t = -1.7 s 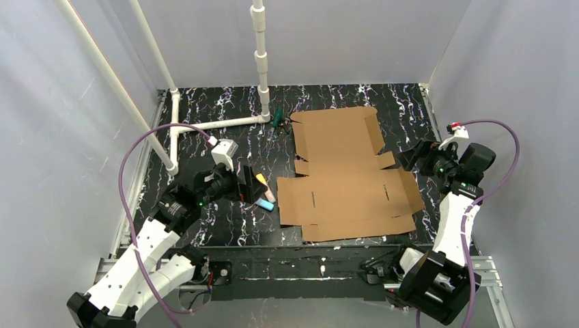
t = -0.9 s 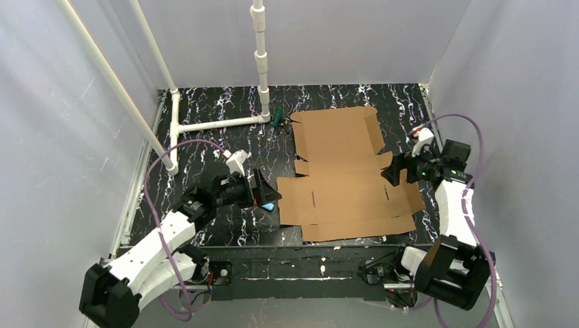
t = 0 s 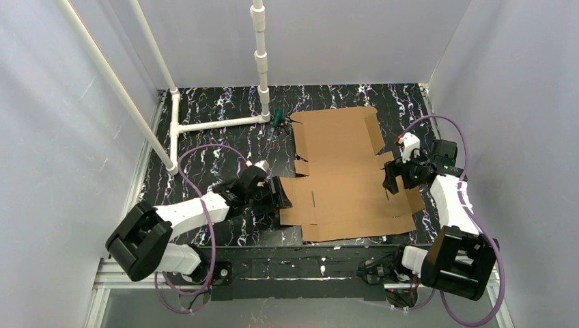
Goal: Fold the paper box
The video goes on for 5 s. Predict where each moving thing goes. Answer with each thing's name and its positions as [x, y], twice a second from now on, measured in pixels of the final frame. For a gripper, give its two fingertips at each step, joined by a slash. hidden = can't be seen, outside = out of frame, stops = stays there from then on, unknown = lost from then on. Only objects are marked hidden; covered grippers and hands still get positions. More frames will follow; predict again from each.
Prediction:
brown cardboard box blank: [346, 177] [346, 176] [338, 176] [338, 175] [342, 175] [346, 174] [336, 176] [327, 176] stops
robot's left gripper: [278, 209]/[292, 207] [286, 206]/[286, 206] [278, 198]/[278, 198] [274, 196]/[274, 196] [279, 199]/[279, 199] [289, 198]/[289, 198] [282, 210]/[282, 210] [282, 224]/[282, 224] [292, 233]/[295, 233] [275, 220]/[290, 223] [276, 206]/[290, 206]
robot's right gripper: [384, 183]/[405, 174] [383, 183]/[404, 174] [387, 180]/[410, 172] [387, 191]/[409, 187] [397, 185]/[397, 185] [405, 182]/[405, 182] [392, 177]/[392, 177] [381, 162]/[381, 162] [379, 150]/[379, 150] [364, 150]/[381, 137] [364, 139]/[364, 139]

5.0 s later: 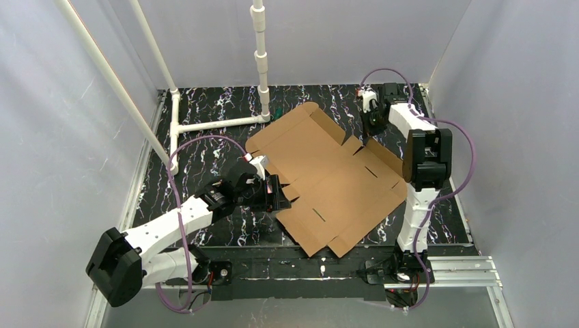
brown cardboard box blank: [327, 178] [324, 181] [323, 184] [322, 185] [322, 186] [320, 186] [317, 186] stops
robot's left gripper: [276, 207]/[290, 207] [275, 206]/[289, 206] [275, 207]/[289, 206] [276, 207]/[289, 206] [273, 204]/[286, 203] [276, 210]/[288, 209] [276, 218]/[287, 217] stops
robot's right gripper: [364, 136]/[364, 136] [356, 144]/[356, 144] [344, 148]/[344, 148] [344, 161]/[344, 161] [357, 147]/[360, 145] [423, 184]/[427, 184] [407, 199]/[410, 199] [396, 201]/[399, 199] [381, 212]/[385, 207] [376, 224]/[380, 218] [377, 210]/[382, 201]

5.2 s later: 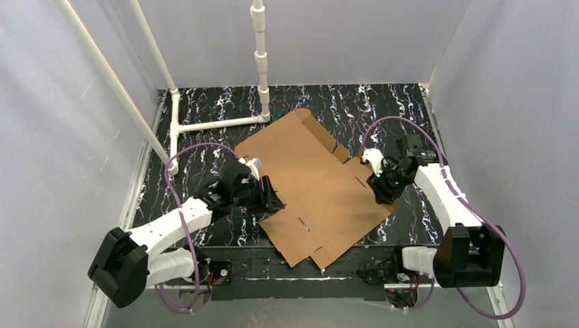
brown cardboard box blank: [315, 186] [315, 186] [315, 186] [319, 186] [339, 186] [342, 187] stops
robot's left gripper: [276, 209]/[284, 208] [269, 210]/[274, 208] [272, 206]/[278, 205] [281, 197]/[283, 196] [292, 191]/[292, 190] [296, 187]/[296, 187] [308, 182]/[309, 182] [319, 184]/[320, 184] [315, 186]/[320, 185] [300, 225]/[306, 225] [306, 257]/[313, 259]
robot's right gripper: [376, 202]/[382, 193] [371, 200]/[375, 194] [370, 198]/[374, 192] [370, 197]/[374, 192] [369, 199]/[373, 194] [368, 198]/[373, 192] [365, 201]/[368, 198] stops

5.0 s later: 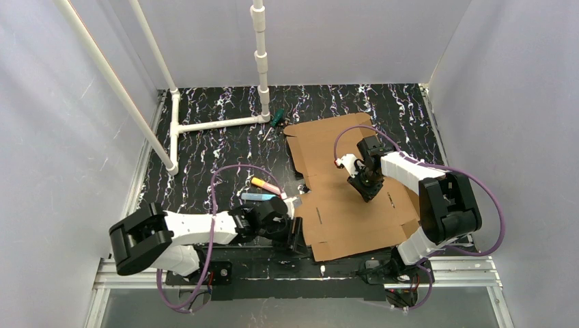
brown cardboard box blank: [346, 188] [346, 188] [346, 188] [346, 188] [345, 188] [345, 188] [346, 187] [348, 187] [352, 180] [356, 173] [358, 170]
robot's left gripper: [303, 255]/[309, 256] [318, 258]/[326, 261] [330, 252]/[338, 255] [335, 253]/[344, 255] [334, 245]/[343, 248] [296, 217]/[315, 225] [280, 203]/[299, 211] [268, 207]/[288, 216] [260, 199]/[283, 206] [267, 190]/[287, 190] [276, 192]/[293, 181]
robot's right gripper: [365, 201]/[367, 198] [365, 201]/[367, 198] [364, 201]/[367, 198] [364, 201]/[367, 198] [362, 202]/[366, 197] [368, 193]/[380, 179] [403, 194]/[426, 184] [410, 186]/[410, 186] [418, 152]/[418, 152] [412, 136]/[412, 136] [411, 131]/[411, 131]

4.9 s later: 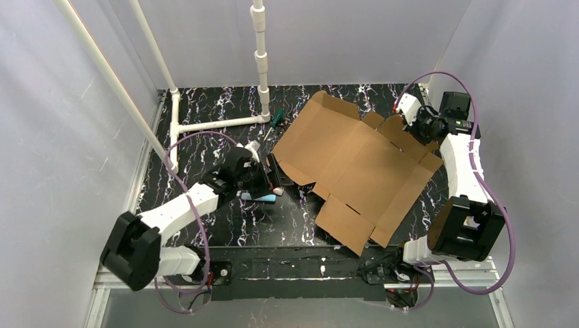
brown cardboard box blank: [357, 170] [358, 169] [349, 167] [333, 165] [317, 168] [307, 174] [306, 179] [309, 196] [306, 196] [308, 185] [324, 168]
robot's left gripper: [274, 191]/[292, 184] [282, 181]/[297, 171] [292, 171]/[293, 171] [281, 172]/[281, 172] [264, 186]/[264, 186] [256, 193]/[256, 193] [258, 184]/[258, 184] [255, 184]/[255, 184] [252, 180]/[252, 180] [257, 171]/[257, 171] [283, 169]/[283, 169]
robot's right gripper: [411, 131]/[411, 131] [411, 129]/[411, 129] [410, 130]/[410, 130] [391, 130]/[391, 130] [350, 129]/[350, 129] [347, 137]/[347, 136] [351, 148]/[353, 146] [352, 153]/[361, 146] [361, 178]/[371, 170] [371, 187]/[371, 187] [382, 151]/[382, 151]

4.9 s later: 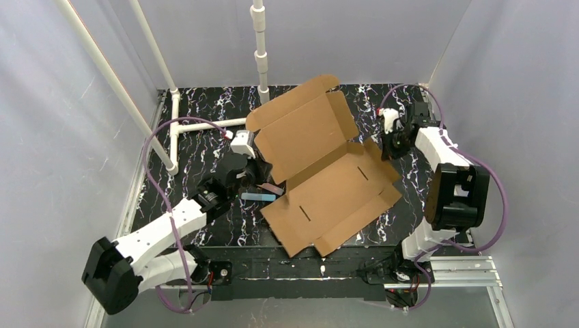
brown cardboard box blank: [322, 169] [333, 165] [334, 165] [334, 165] [335, 166] [335, 167] [335, 168] [335, 168] [335, 168] [332, 168] [330, 168]
robot's left gripper: [271, 165]/[271, 165] [288, 168]/[288, 168] [288, 172]/[288, 172] [285, 172]/[285, 172] [284, 172]/[284, 172] [283, 171]/[283, 171] [284, 172]/[284, 172] [286, 173]/[286, 173] stops
robot's right gripper: [382, 158]/[382, 158] [381, 147]/[381, 147] [374, 142]/[374, 142] [372, 145]/[373, 145] [377, 151]/[385, 147] [386, 203]/[387, 179] [384, 221]/[377, 200] [381, 204]/[378, 190] [374, 193]/[375, 179] [364, 197]/[365, 184] [360, 195]/[361, 188]

